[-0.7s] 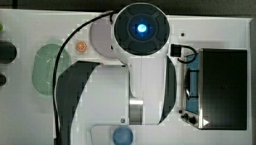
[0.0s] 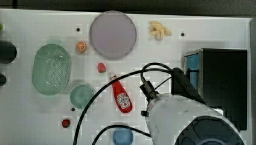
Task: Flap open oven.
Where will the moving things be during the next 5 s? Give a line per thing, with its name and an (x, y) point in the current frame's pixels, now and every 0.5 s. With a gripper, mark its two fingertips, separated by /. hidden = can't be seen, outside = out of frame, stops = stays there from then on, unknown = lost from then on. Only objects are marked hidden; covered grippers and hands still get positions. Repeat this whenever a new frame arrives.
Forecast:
blue oven door with black handle: (192, 83) (192, 83) (192, 83) (192, 83) (192, 83) (192, 83) (192, 83) (192, 83) hidden (174, 83) (170, 82)
gripper: (163, 113)/(149, 93) (156, 104)/(151, 97) (170, 98)/(163, 93) (200, 90)/(193, 88) (206, 90)/(199, 89) (198, 90)/(192, 89) (198, 89)/(192, 88) (193, 88)/(187, 87) (176, 83)/(171, 84) (163, 84)/(157, 84) (155, 86)/(150, 86)

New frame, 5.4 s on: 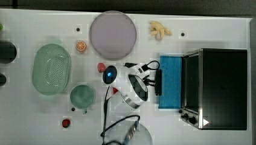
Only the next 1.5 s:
gripper: (153, 84)/(148, 83) (147, 74)/(142, 70) (141, 84)/(136, 78) (148, 91)/(142, 83)

